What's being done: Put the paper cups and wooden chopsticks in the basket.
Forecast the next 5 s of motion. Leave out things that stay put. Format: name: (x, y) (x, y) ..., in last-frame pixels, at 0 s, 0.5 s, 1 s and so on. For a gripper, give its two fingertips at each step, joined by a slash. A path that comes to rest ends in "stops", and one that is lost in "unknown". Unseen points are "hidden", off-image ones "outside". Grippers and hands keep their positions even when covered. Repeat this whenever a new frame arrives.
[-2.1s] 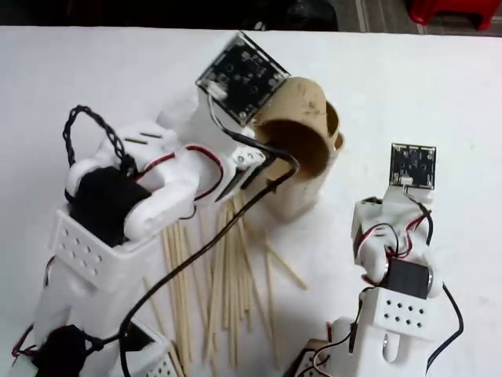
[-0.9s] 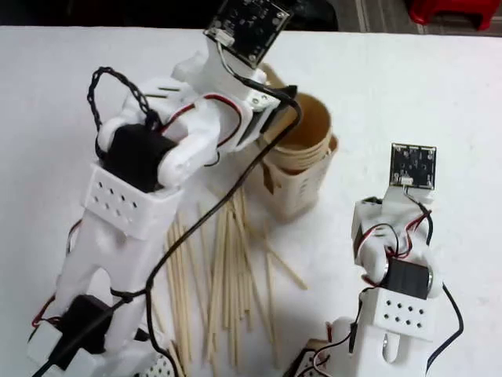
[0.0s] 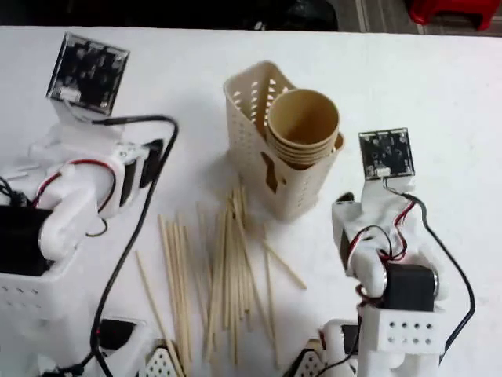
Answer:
brown paper cup: (302, 125) (302, 125) (302, 125) (314, 117) (321, 113) (325, 112) (325, 112) (325, 112) (325, 112) (323, 115) (330, 121)
stack of brown paper cups: (300, 137) (300, 137) (300, 137) (312, 130) (319, 127) (322, 126) (322, 126) (322, 126) (322, 126) (321, 128) (328, 133)
beige plastic basket: (282, 144) (282, 144) (282, 144) (288, 137) (293, 134) (295, 134) (295, 134) (295, 134) (295, 134) (294, 135) (297, 141)
left gripper: (122, 141)/(161, 145) (108, 183)/(139, 183) (114, 200)/(142, 197) (116, 202)/(144, 199) (117, 204)/(144, 200) stops
right gripper: (344, 196)/(353, 194) (259, 228)/(267, 221) (244, 220)/(252, 212) (272, 210)/(280, 203) (302, 209)/(309, 203) (312, 217)/(318, 211) (257, 220)/(265, 212) (228, 166)/(237, 159) (216, 115)/(241, 99) (225, 115)/(253, 96) (232, 137)/(259, 114)

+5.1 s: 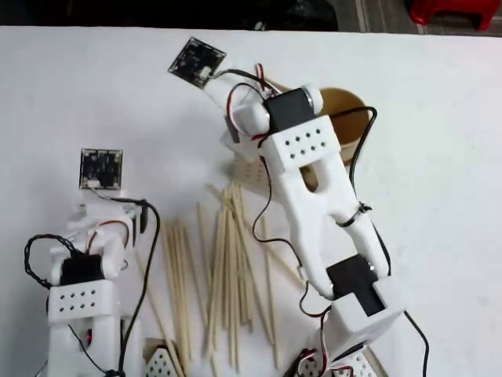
wooden chopstick: (257, 237) (258, 236) hidden hidden hidden hidden hidden hidden hidden (249, 192) (249, 192)
wooden chopstick: (271, 294) (271, 294) (271, 294) (271, 294) (271, 294) (274, 292) (281, 288) (287, 285) (293, 287) (299, 291) (300, 292)
wooden chopstick: (253, 272) (253, 272) (253, 272) (253, 272) (253, 272) (259, 273) (270, 276) (282, 278) stops
wooden chopstick: (238, 250) (238, 250) (238, 250) (238, 251) (237, 252) (234, 239) (230, 216) (226, 193) (236, 138) (250, 74) (252, 71)
wooden chopstick: (246, 259) (246, 259) (246, 260) (245, 260) (244, 261) (241, 248) (235, 226) (230, 204) (240, 146) (254, 80) (260, 79)
wooden chopstick: (234, 292) (234, 292) (234, 292) (234, 292) (234, 292) (234, 295) (234, 300) (234, 305) stops
right gripper: (234, 141)/(260, 118) (227, 153)/(255, 129) (224, 172)/(250, 150) (223, 197)/(246, 179) (222, 222)/(242, 207) (221, 222)/(237, 210) (219, 206)/(232, 197) (218, 190)/(228, 183) (229, 125)/(240, 120) (242, 47)/(256, 44) (253, 43)/(276, 37)

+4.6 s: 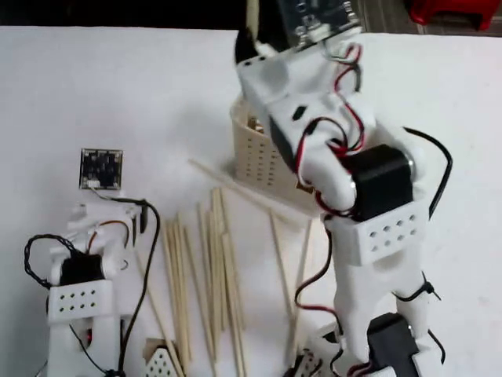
wooden chopstick: (253, 61) (252, 74) hidden (256, 108) stops
wooden chopstick: (256, 67) (260, 82) hidden (266, 112) (266, 112) (266, 112) (266, 112) (266, 112) (266, 112) (266, 112) hidden
wooden chopstick: (232, 259) (232, 259) (232, 259) (232, 259) (232, 259) (230, 261) (226, 265) (227, 263) (215, 229) (199, 151) (243, 63)
wooden chopstick: (235, 306) (235, 306) (235, 306) (235, 306) (235, 306) (237, 306) (242, 306) (246, 300) (234, 295) (254, 280) (254, 280)
right gripper: (245, 31)/(259, 28) (255, 46)/(280, 40) (244, 108)/(273, 94) (224, 190)/(252, 171) (211, 239)/(238, 220) (208, 254)/(230, 239) (212, 258)/(223, 250) (214, 245)/(223, 239) (202, 214)/(212, 207) (190, 131)/(204, 125) (243, 24)/(260, 19)

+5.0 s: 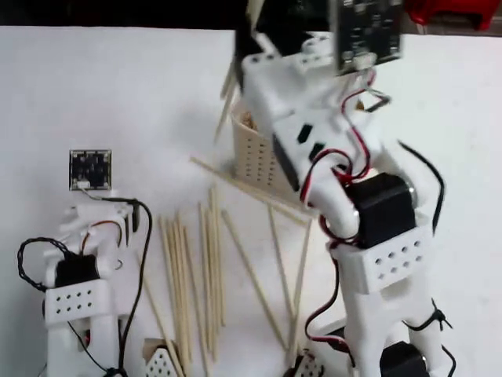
wooden chopstick: (243, 63) (275, 59) (286, 118) (288, 123) (289, 126) (289, 126) (289, 126) (289, 126) (289, 126) hidden hidden
wooden chopstick: (220, 258) (220, 258) (220, 258) (220, 258) (220, 258) (220, 258) (231, 251) (224, 245) (230, 167) (254, 85) (271, 58)
wooden chopstick: (213, 286) (213, 286) (213, 286) (213, 286) (213, 286) (213, 286) (225, 281) (230, 275) stops
right gripper: (243, 24)/(260, 19) (275, 14)/(290, 14) (280, 38)/(315, 33) (239, 162)/(269, 149) (207, 239)/(235, 221) (206, 247)/(231, 231) (220, 237)/(229, 231) (213, 230)/(223, 224) (220, 151)/(235, 147) (252, 54)/(270, 50) (270, 18)/(288, 19)

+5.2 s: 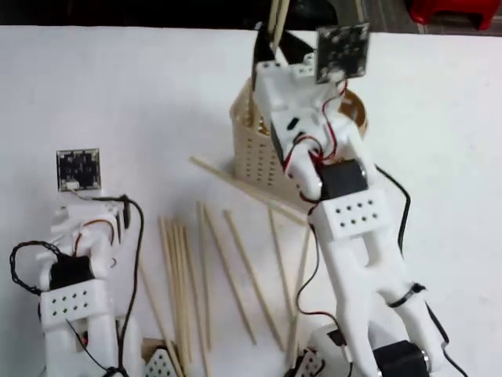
wooden chopstick: (269, 63) (248, 126) (251, 108) stops
wooden chopstick: (159, 316) (159, 316) (159, 316) (159, 316) (159, 316) (159, 316) (159, 316) (152, 316) (155, 338) (157, 344) (157, 344)
wooden chopstick: (170, 289) (170, 289) (170, 289) (170, 289) (170, 289) (170, 289) (168, 286) (152, 273) (107, 236) (97, 228) (97, 228)
wooden chopstick: (184, 287) (184, 287) (184, 287) (184, 287) (184, 287) (184, 287) (180, 285) (172, 273) (168, 248) (169, 187) (171, 117)
wooden chopstick: (178, 295) (178, 295) (178, 295) (178, 295) (178, 295) (178, 295) (175, 293) (174, 286) stops
left gripper: (101, 204)/(127, 200) (101, 204)/(127, 200) (101, 204)/(127, 201) (99, 204)/(126, 203) (137, 232)/(173, 238) (154, 245)/(188, 252) (164, 241)/(185, 245) (167, 224)/(178, 225) (166, 203)/(175, 205) (166, 147)/(177, 149) (167, 82)/(179, 84)
right gripper: (264, 27)/(281, 31) (264, 50)/(289, 44) (257, 155)/(269, 154) (282, 204)/(293, 203) stops

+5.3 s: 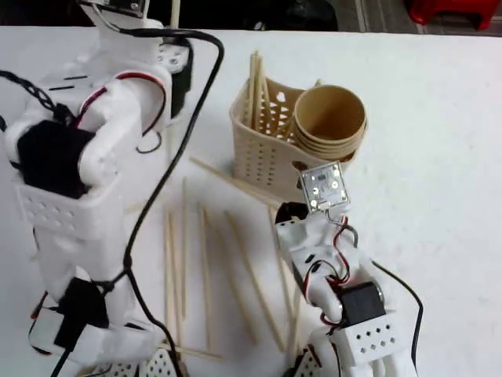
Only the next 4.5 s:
wooden chopstick: (157, 344) (157, 344) (157, 344) (157, 344) (157, 344) (157, 344) (157, 344) (157, 344) (155, 336) (154, 332)
wooden chopstick: (173, 75) (229, 52) (252, 79) (256, 113) (257, 117) stops
wooden chopstick: (174, 284) (174, 284) (174, 284) (174, 284) (174, 284) (174, 284) (173, 283) (171, 281) (157, 272) (152, 269)
left gripper: (168, 43)/(180, 45) (218, 9)/(231, 11) (239, 3)/(258, 6) (203, 23)/(234, 28) (149, 95)/(187, 104) (152, 184)/(188, 194) (159, 227)/(187, 232) (169, 228)/(180, 230) (165, 210)/(175, 212) (162, 174)/(173, 176)

